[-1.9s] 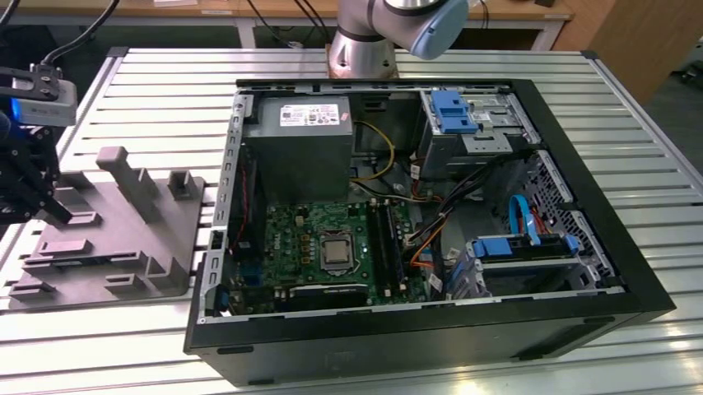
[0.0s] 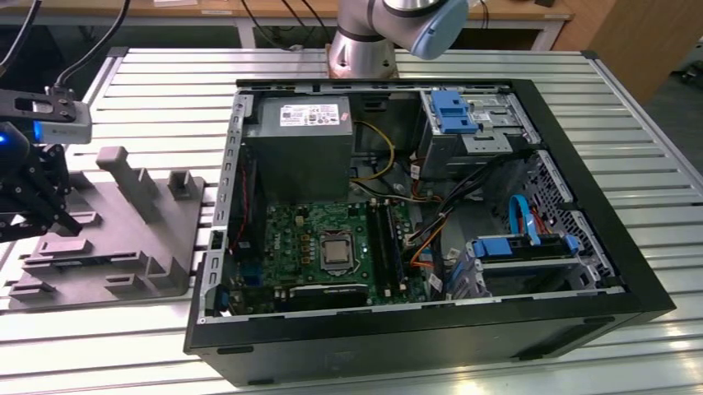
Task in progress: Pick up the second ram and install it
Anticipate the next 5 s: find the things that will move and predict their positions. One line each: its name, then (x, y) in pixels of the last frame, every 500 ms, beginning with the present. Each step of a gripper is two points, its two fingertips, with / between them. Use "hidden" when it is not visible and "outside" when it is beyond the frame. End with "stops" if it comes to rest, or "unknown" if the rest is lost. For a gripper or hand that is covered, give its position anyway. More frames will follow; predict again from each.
gripper: (79, 238)/(79, 238) (76, 239)/(76, 240) (70, 241)/(70, 241) (70, 241)/(70, 241) (72, 244)/(72, 244) (73, 244)/(73, 244) (74, 245)/(74, 245) (77, 247)/(77, 247) (78, 249)/(78, 249) stops

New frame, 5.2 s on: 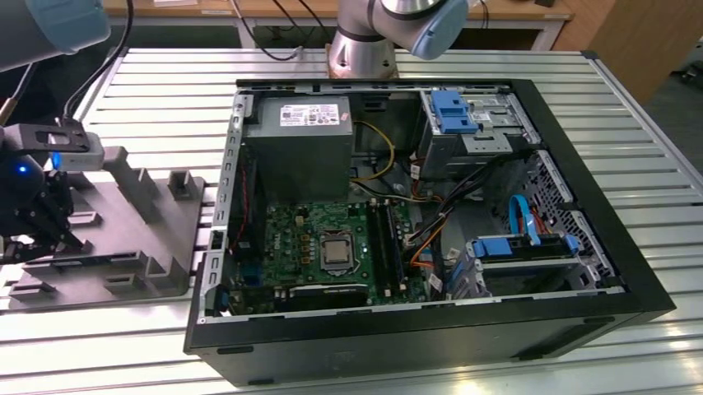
gripper: (80, 255)/(80, 255) (82, 257)/(82, 258) (83, 259)/(83, 259) (84, 259)/(84, 260) (84, 259)/(84, 260) (86, 254)/(82, 265) stops

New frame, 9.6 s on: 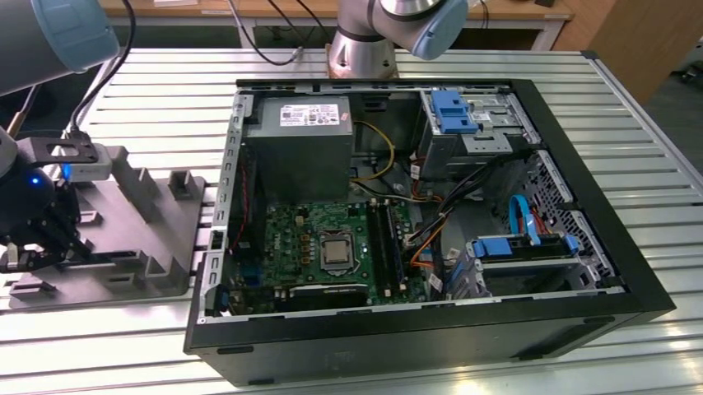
dark RAM stick: (80, 260) (80, 260) (80, 260) (79, 259) (75, 256) (71, 252) (66, 248) (61, 244) (57, 240) (52, 236) (46, 231)
gripper: (87, 261)/(87, 262) (87, 261)/(87, 262) (87, 261)/(87, 262) (86, 260)/(86, 261) (82, 257)/(82, 258) (78, 254)/(77, 255) (74, 250)/(73, 251) (71, 248)/(70, 249) (67, 245)/(66, 245) (61, 240)/(61, 241) (55, 234)/(54, 235)

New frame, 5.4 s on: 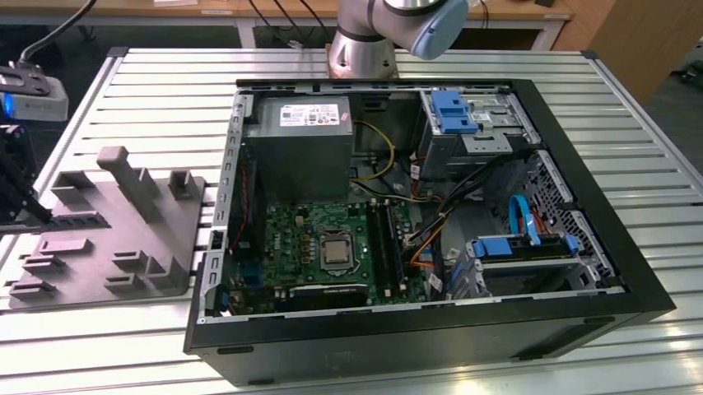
dark RAM stick: (41, 225) (34, 219) (26, 212) (18, 204) (10, 195) (2, 187) (0, 179) (0, 171) (0, 164) (0, 157) (0, 150)
gripper: (48, 228)/(47, 229) (39, 221)/(39, 222) (31, 214)/(30, 215) (23, 207)/(22, 208) (14, 200)/(14, 201) (5, 192)/(4, 193) outside outside outside outside outside

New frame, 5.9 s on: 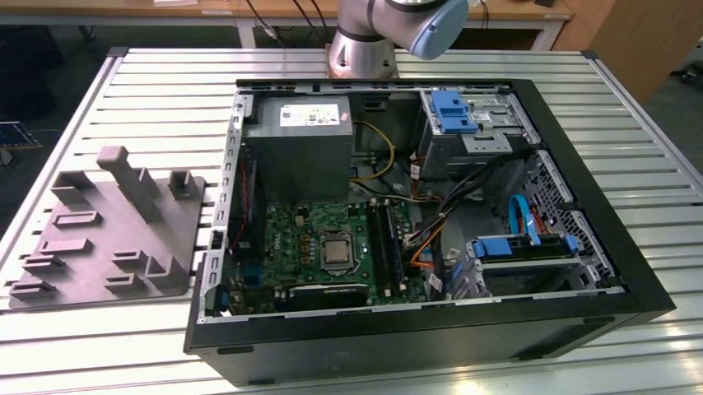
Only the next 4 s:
dark RAM stick: (0, 137) (0, 137) (0, 136) (0, 136) (0, 136) (3, 136) (16, 136) (30, 136) (41, 136)
gripper: outside outside outside outside outside outside (15, 140)/(14, 141) (32, 140)/(31, 141) (48, 139)/(48, 140)

